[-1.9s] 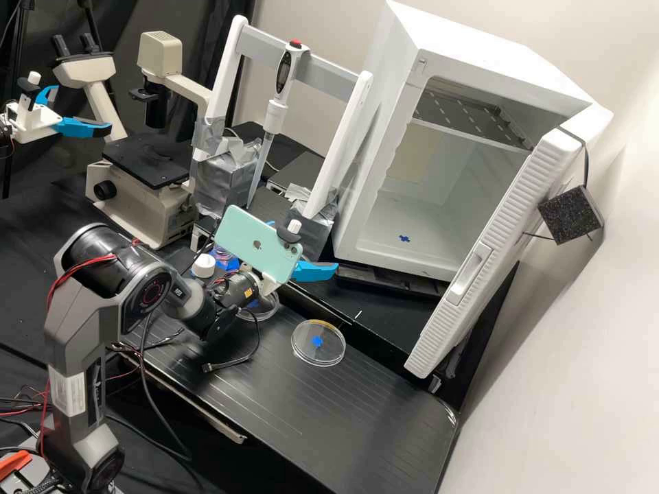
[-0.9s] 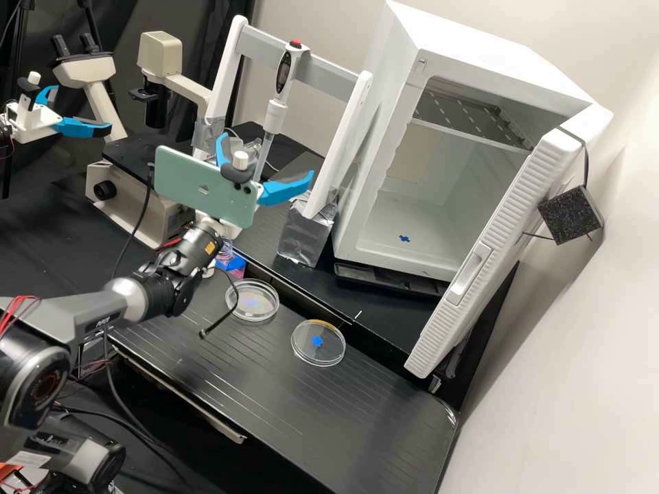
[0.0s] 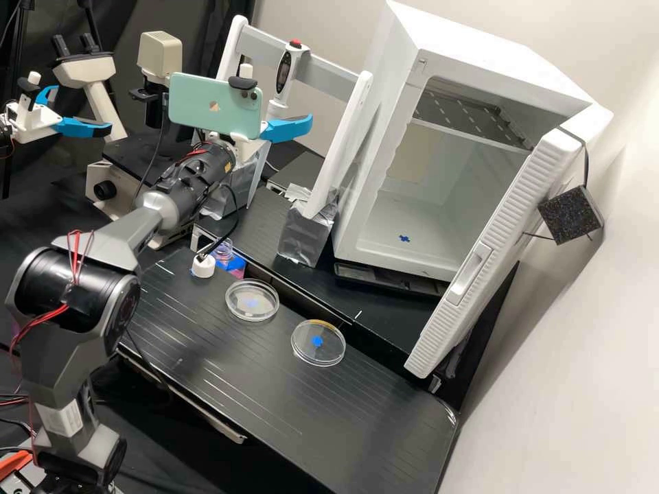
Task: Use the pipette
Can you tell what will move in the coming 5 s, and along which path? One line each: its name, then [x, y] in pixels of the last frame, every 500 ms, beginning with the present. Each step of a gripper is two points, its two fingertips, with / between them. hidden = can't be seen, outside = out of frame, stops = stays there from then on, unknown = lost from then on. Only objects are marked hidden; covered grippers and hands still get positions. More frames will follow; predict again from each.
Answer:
robot's right gripper: [308, 121]/[234, 100] [287, 108]/[268, 104] [295, 109]/[276, 102] [291, 105]/[272, 98] [291, 106]/[272, 100] [291, 107]/[272, 100] [289, 108]/[270, 101] [289, 108]/[270, 101] [288, 103]/[269, 95] [304, 95]/[285, 85] [302, 96]/[282, 87]

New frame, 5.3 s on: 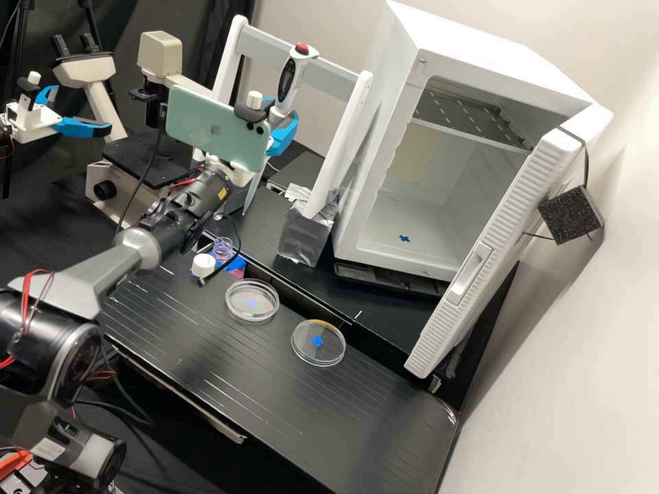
white pipette with red button: [274, 126] [261, 142] [247, 158] [241, 171] [238, 183] [236, 191] [237, 188] [238, 168] [253, 172] [280, 214] [288, 238]
robot's right gripper: [293, 117]/[272, 107] [268, 142]/[247, 133] [261, 149]/[241, 140] [252, 164]/[231, 156] [246, 173]/[226, 165] [252, 187]/[233, 179] [251, 189]/[232, 181] [257, 155]/[236, 146] [259, 152]/[236, 143] [303, 210]/[281, 193] [308, 238]/[288, 220]

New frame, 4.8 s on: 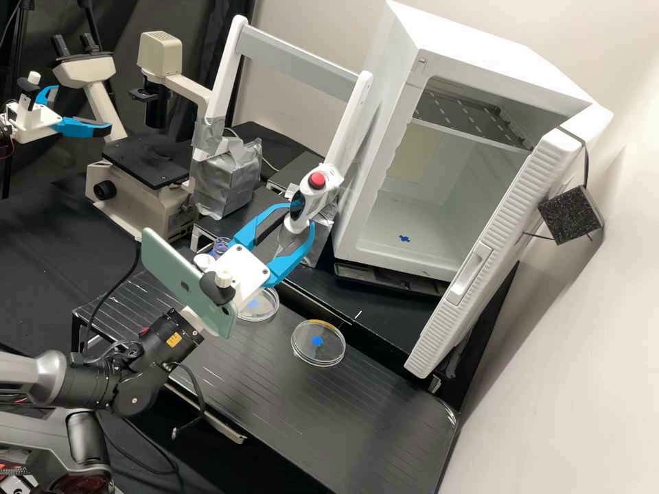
white pipette with red button: [288, 236] [286, 241] [271, 210] [248, 139] [248, 95] [266, 99] [285, 103] [261, 104] [265, 107] [270, 110] [272, 112]
robot's right gripper: [309, 234]/[289, 216] [306, 237]/[286, 219] [298, 223]/[277, 206] [248, 120]/[223, 113] [268, 83]/[245, 78] [291, 84]/[270, 79] [304, 92]/[284, 85] [274, 92]/[254, 86] [281, 96]/[260, 90] [316, 110]/[238, 86] [308, 127]/[232, 102]

